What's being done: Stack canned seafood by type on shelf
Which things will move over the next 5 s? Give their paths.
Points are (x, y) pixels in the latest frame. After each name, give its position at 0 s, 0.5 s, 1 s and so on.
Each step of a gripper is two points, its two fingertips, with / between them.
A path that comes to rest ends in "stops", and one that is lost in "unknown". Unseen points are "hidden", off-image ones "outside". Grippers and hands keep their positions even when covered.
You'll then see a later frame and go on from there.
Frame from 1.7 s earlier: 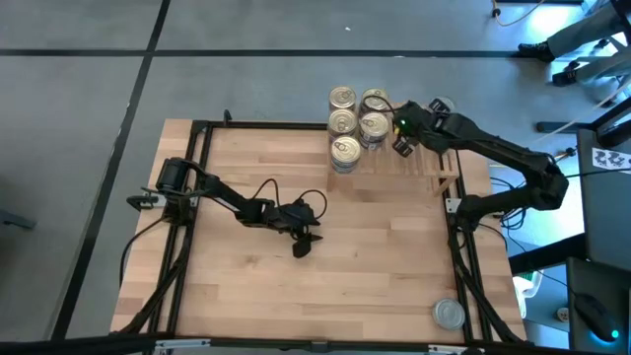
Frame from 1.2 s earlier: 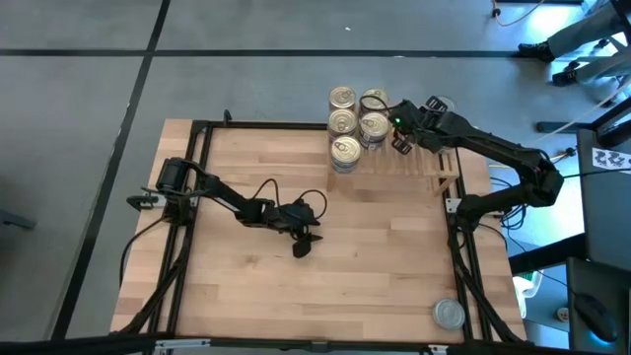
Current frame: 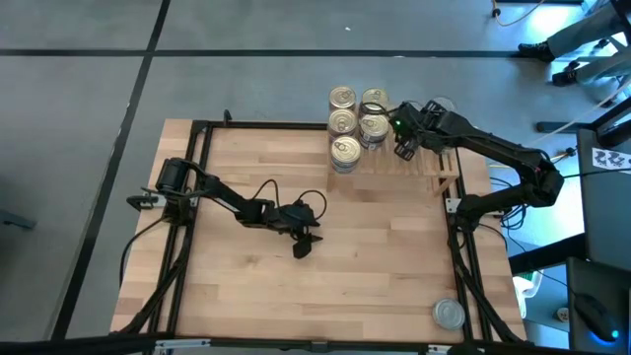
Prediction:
short silver tuna can: (449, 315) (449, 315) (449, 315) (449, 315) (437, 304) (409, 279) (381, 254) (372, 238) stops
robot's left gripper: (321, 226)/(323, 239) (321, 226)/(323, 239) (321, 226)/(323, 239) (321, 226)/(323, 239) (321, 226)/(323, 239) (321, 226)/(323, 239) (322, 226)/(325, 238) (331, 227)/(332, 240) (362, 229)/(362, 245) (374, 233)/(374, 247) (375, 232)/(375, 246)
robot's right gripper: (409, 135)/(419, 120) (410, 147)/(419, 132) (408, 232)/(411, 220) (426, 295)/(428, 288) (447, 317)/(451, 311) (412, 309)/(415, 303) (372, 258)/(374, 251) (357, 238)/(358, 230) (384, 248)/(385, 240) (388, 254)/(389, 245) (381, 267)/(380, 245)

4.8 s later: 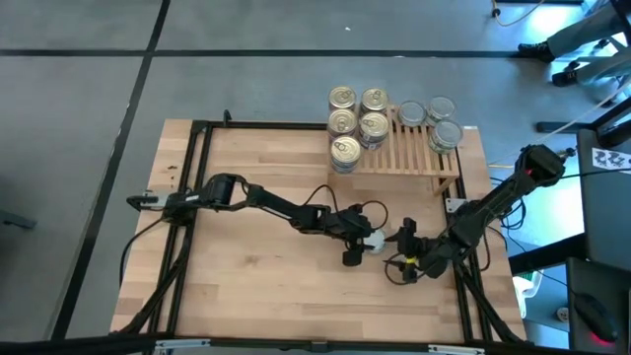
short silver tuna can: (372, 242) (376, 241) (380, 242) (381, 253) (381, 251) (377, 242) (378, 242) (380, 244) (387, 254) (398, 240) (407, 177)
robot's left gripper: (375, 232)/(374, 247) (375, 234)/(375, 247) (377, 235)/(377, 248) (377, 247)/(374, 262) (379, 245)/(377, 260) (375, 238)/(374, 252) (374, 237)/(375, 249) (375, 238)/(376, 250) (374, 244)/(374, 257) (357, 259)/(354, 274) (337, 260)/(334, 276)
robot's right gripper: (384, 261)/(384, 242) (380, 264)/(377, 243) (383, 258)/(378, 241) (386, 263)/(382, 244) (383, 268)/(380, 248) (384, 266)/(380, 248) (384, 253)/(381, 238) (381, 244)/(379, 236) (390, 266)/(388, 258) (398, 251)/(398, 242) (401, 191)/(405, 181)

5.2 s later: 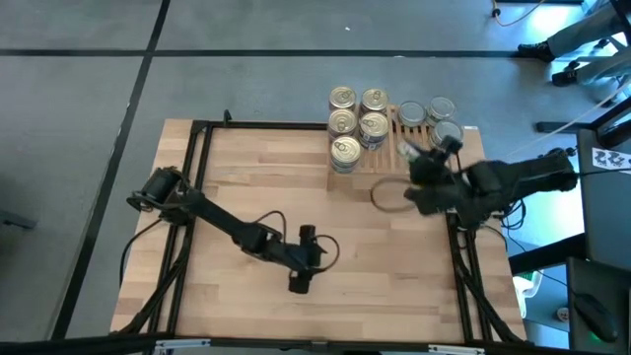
short silver tuna can: (411, 152) (410, 111) hidden hidden hidden hidden (414, 109) stops
robot's left gripper: (329, 254)/(327, 270) (319, 240)/(318, 256) (316, 231)/(317, 246) (316, 231)/(317, 246) (316, 231)/(317, 246) (315, 231)/(317, 246) (315, 227)/(315, 237) (295, 216)/(295, 219) (274, 206)/(274, 206) (264, 200)/(264, 200) (263, 199)/(263, 200)
robot's right gripper: (408, 161)/(414, 152) (409, 118)/(414, 110) (409, 108)/(415, 100) (410, 115)/(418, 102) (410, 119)/(420, 103) (414, 124)/(423, 109) (393, 159)/(396, 153) (387, 215)/(387, 214) (393, 228)/(393, 227) (391, 231)/(391, 231) (395, 219)/(395, 219)

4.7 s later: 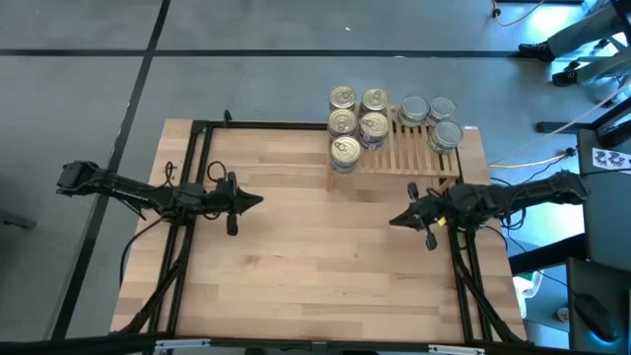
robot's left gripper: (263, 199)/(263, 199) (263, 199)/(263, 200) (263, 199)/(263, 200) (263, 205)/(263, 205) (252, 200)/(252, 200) stops

